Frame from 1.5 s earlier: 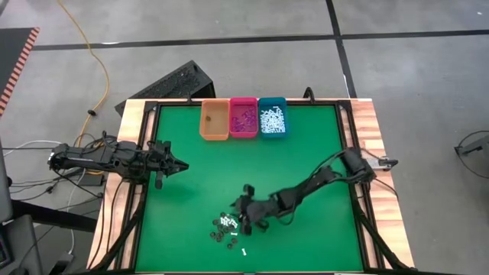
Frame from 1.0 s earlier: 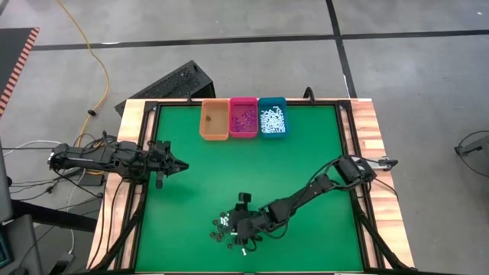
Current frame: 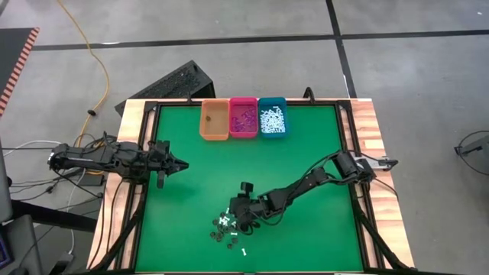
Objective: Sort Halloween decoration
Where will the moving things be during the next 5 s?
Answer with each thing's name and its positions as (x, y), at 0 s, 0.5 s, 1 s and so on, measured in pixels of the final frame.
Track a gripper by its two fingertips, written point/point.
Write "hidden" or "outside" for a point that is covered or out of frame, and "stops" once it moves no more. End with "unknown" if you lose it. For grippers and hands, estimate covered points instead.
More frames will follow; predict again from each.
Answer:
small white toy bone: (228, 211) hidden hidden hidden hidden hidden hidden (242, 174) stops
robot's right gripper: (230, 209)/(231, 202) (230, 210)/(230, 206) (224, 217)/(223, 212) (226, 221)/(224, 211) (229, 215)/(228, 207) (229, 210)/(229, 210) (230, 191)/(230, 191) (238, 153)/(238, 152) (240, 166)/(240, 164) (244, 174)/(245, 167) (239, 176)/(241, 168)

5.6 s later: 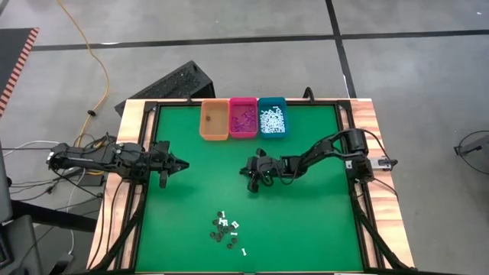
small white toy bone: hidden (229, 189) (206, 159) (183, 128) hidden hidden hidden hidden hidden (176, 119) (176, 118)
robot's left gripper: (189, 165)/(189, 166) (189, 165)/(189, 166) (189, 165)/(189, 166) (177, 137)/(177, 137) (176, 118)/(176, 118) (178, 112)/(178, 112) (174, 113)/(174, 113) (184, 122)/(184, 122) (176, 111)/(176, 111) stops
robot's right gripper: (244, 173)/(244, 173) (243, 159)/(243, 159) (251, 140)/(251, 138) (244, 155)/(244, 154) (243, 154)/(243, 153) (242, 157)/(243, 156) (242, 161)/(242, 160) (241, 159)/(241, 158) (241, 158)/(241, 157) (240, 160)/(240, 159) (240, 163)/(240, 162)

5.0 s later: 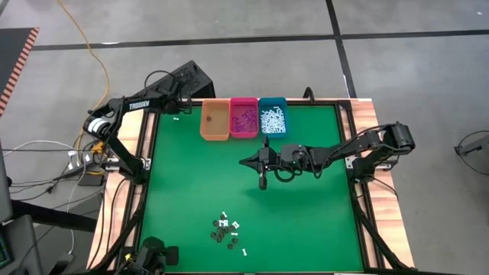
robot's left gripper: (175, 111)/(175, 111) (181, 115)/(181, 115) (196, 120)/(196, 120) (174, 111)/(174, 111) (176, 118)/(176, 118) (179, 138)/(179, 138) (183, 119)/(183, 119) (178, 122)/(178, 122) (177, 136)/(177, 136) (171, 121)/(171, 121) (175, 132)/(175, 132)

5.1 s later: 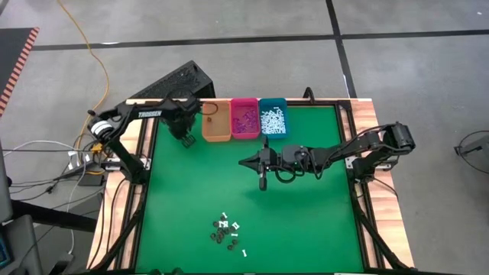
small white toy bone: hidden hidden (181, 135) hidden hidden hidden hidden hidden (192, 160) stops
robot's left gripper: (178, 136)/(178, 136) (187, 129)/(187, 129) (181, 127)/(181, 127) (183, 143)/(183, 143) (181, 133)/(181, 133) (178, 133)/(178, 133) (190, 149)/(190, 149) (201, 178)/(201, 178) (186, 168)/(186, 168) (178, 166)/(178, 166) (178, 166)/(178, 166)
robot's right gripper: (239, 163)/(239, 163) (239, 162)/(239, 162) (239, 163)/(239, 162) (239, 163)/(239, 162) (239, 162)/(239, 161) (239, 161)/(239, 160) (239, 160)/(239, 159) (239, 161)/(239, 160) (207, 171)/(208, 165) (186, 166)/(190, 155) (189, 156)/(195, 146)

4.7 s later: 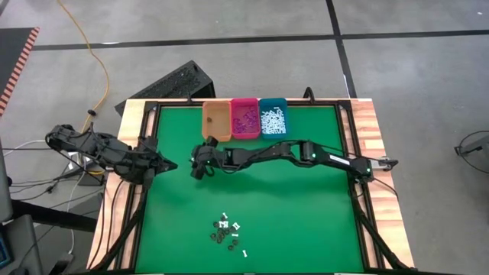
small white toy bone: (192, 160) (192, 161) (193, 163) hidden hidden hidden hidden hidden (228, 180) (228, 181) hidden
robot's right gripper: (189, 160)/(194, 150) (189, 159)/(195, 149) (194, 164)/(199, 156) (200, 169)/(204, 161) (216, 176)/(220, 169) (221, 179)/(226, 174) (224, 181)/(228, 175) (222, 191)/(222, 182) (233, 177)/(232, 171) (230, 186)/(229, 177) (227, 186)/(227, 179)

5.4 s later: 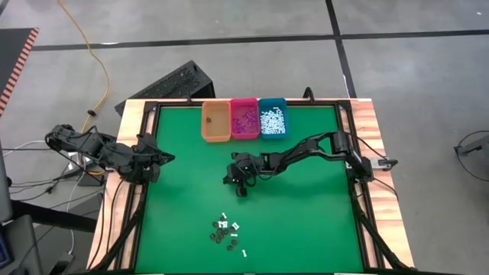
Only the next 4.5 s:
small white toy bone: hidden (219, 165) (212, 145) (214, 144) hidden hidden hidden hidden hidden hidden
robot's left gripper: (176, 157)/(176, 157) (176, 158)/(176, 158) (176, 157)/(176, 157) (195, 156)/(195, 156) (213, 144)/(213, 144) (214, 140)/(214, 140) (224, 156)/(224, 156) (229, 176)/(229, 176) (210, 172)/(210, 172) (206, 172)/(206, 172)
robot's right gripper: (228, 182)/(228, 181) (226, 160)/(226, 160) (231, 146)/(232, 143) (230, 147)/(231, 143) (241, 141)/(242, 137) (256, 143)/(257, 138) (257, 160)/(257, 155) (252, 184)/(252, 179) (227, 224)/(228, 213) (221, 223)/(222, 212)

